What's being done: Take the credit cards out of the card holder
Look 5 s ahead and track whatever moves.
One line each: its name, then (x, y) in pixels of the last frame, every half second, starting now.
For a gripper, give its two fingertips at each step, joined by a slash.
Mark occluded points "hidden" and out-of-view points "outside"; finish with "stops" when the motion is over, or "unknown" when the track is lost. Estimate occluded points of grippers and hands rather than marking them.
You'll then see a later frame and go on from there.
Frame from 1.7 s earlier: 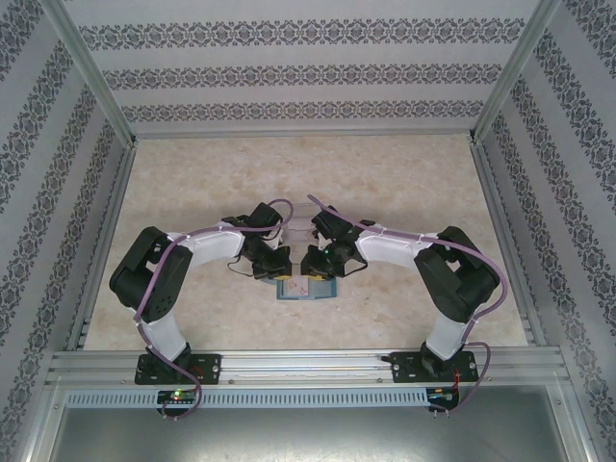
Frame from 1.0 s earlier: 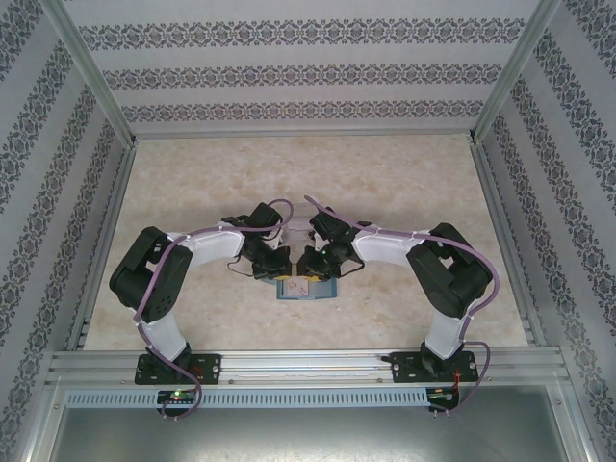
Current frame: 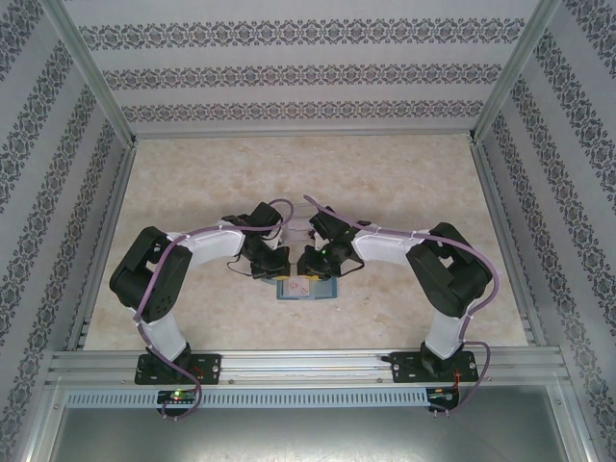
pink floral credit card: (299, 280) (301, 280) (301, 280) (301, 280) (300, 280) (299, 279) (306, 278) (315, 275) (327, 264) (329, 236) (313, 223)
robot's left gripper: (287, 277)/(287, 277) (287, 277)/(287, 277) (288, 275)/(288, 275) (290, 279)/(290, 279) (290, 280)/(290, 280) (289, 280)/(289, 280) (289, 279)/(289, 279) (288, 273)/(288, 273) (264, 260)/(264, 260) (257, 265)/(257, 265) (256, 269)/(257, 269)
robot's right gripper: (300, 274)/(307, 276) (303, 274)/(310, 276) (305, 269)/(312, 272) (307, 275)/(314, 278) (304, 276)/(310, 278) (302, 274)/(305, 275) (310, 272)/(311, 273) (319, 268)/(320, 268) (324, 257)/(324, 257) (326, 238)/(326, 237) (309, 217)/(309, 216)

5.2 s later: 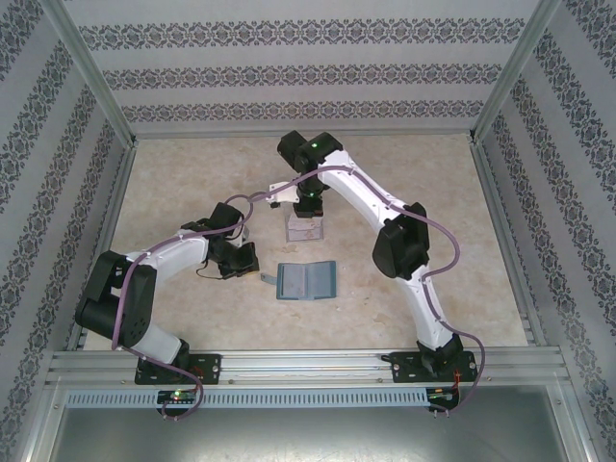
robot's left gripper: (256, 270)/(256, 270) (256, 270)/(257, 270) (256, 272)/(256, 272) (256, 272)/(256, 272) (259, 262)/(259, 262) (274, 261)/(274, 261) (276, 274)/(276, 274) (275, 280)/(275, 280) stops
robot's right gripper: (305, 215)/(305, 214) (304, 221)/(304, 220) (303, 226)/(303, 225) (303, 228)/(303, 223) (299, 217)/(301, 210) (305, 234)/(310, 233) (302, 258)/(306, 260) (286, 273)/(290, 275) (283, 278)/(291, 280) (289, 278)/(300, 279) (291, 280)/(309, 279)

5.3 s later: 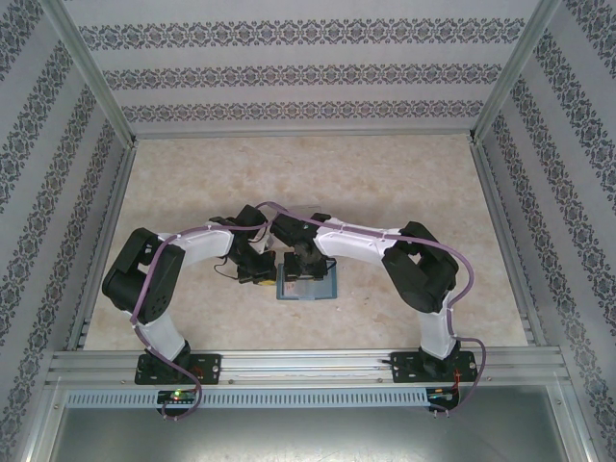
robot's left gripper: (274, 282)/(274, 282) (274, 282)/(274, 282) (274, 282)/(274, 282) (273, 282)/(273, 282) (273, 282)/(273, 282) (274, 278)/(274, 278) (281, 275)/(281, 275) (289, 278)/(289, 278) stops
robot's right gripper: (294, 279)/(309, 279) (301, 279)/(308, 278) (309, 274)/(317, 273) (317, 276)/(333, 275) (319, 282)/(340, 280) (318, 279)/(338, 277) (306, 272)/(319, 274) (296, 274)/(304, 277) stops

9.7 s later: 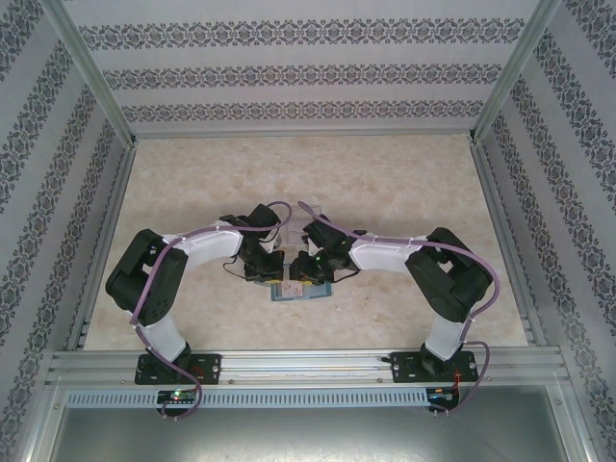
pink floral credit card: (292, 281) (295, 281) (295, 281) (295, 281) (295, 281) (295, 280) (294, 280) (297, 280) (304, 274) (313, 264) (321, 255)
robot's left gripper: (280, 281)/(280, 281) (280, 281)/(280, 281) (280, 278)/(280, 278) (283, 280)/(283, 280) (282, 281)/(282, 281) (282, 281)/(282, 281) (282, 281)/(282, 281) (283, 280)/(283, 280) (285, 280)/(285, 280) (279, 273)/(281, 273) (267, 271)/(270, 271)
robot's right gripper: (292, 279)/(299, 281) (295, 278)/(303, 280) (295, 270)/(302, 272) (298, 274)/(306, 276) (299, 277)/(306, 279) (296, 277)/(303, 279) (298, 277)/(300, 278) (302, 277)/(302, 277) (309, 276)/(309, 276) (318, 272)/(319, 272) (319, 252)/(320, 251)

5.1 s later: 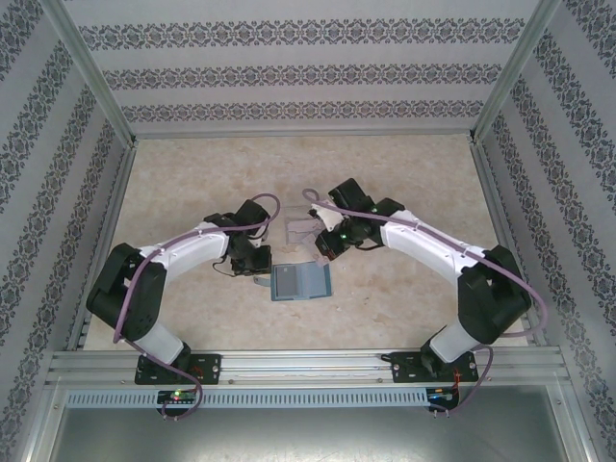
pink floral credit card: (322, 253) (318, 242) (313, 230) (309, 224) (306, 226) (306, 231) (307, 235) (307, 235) (307, 235) (307, 235) hidden
robot's left gripper: (264, 272)/(267, 272) (258, 272)/(261, 271) (256, 273)/(260, 273) (255, 275)/(259, 274) (255, 274)/(259, 274) (255, 274)/(259, 274) (257, 275)/(260, 274) (264, 267)/(267, 266) (277, 271)/(277, 271) (274, 280)/(274, 280) (273, 284)/(273, 284)
robot's right gripper: (320, 248)/(320, 247) (320, 225)/(320, 224) (312, 217)/(312, 216) (309, 222)/(309, 222) (302, 219)/(302, 219) (305, 230)/(305, 230) (308, 235)/(308, 229) (306, 220)/(310, 211) (304, 243)/(307, 243) (292, 263)/(293, 263) (282, 279)/(285, 280)

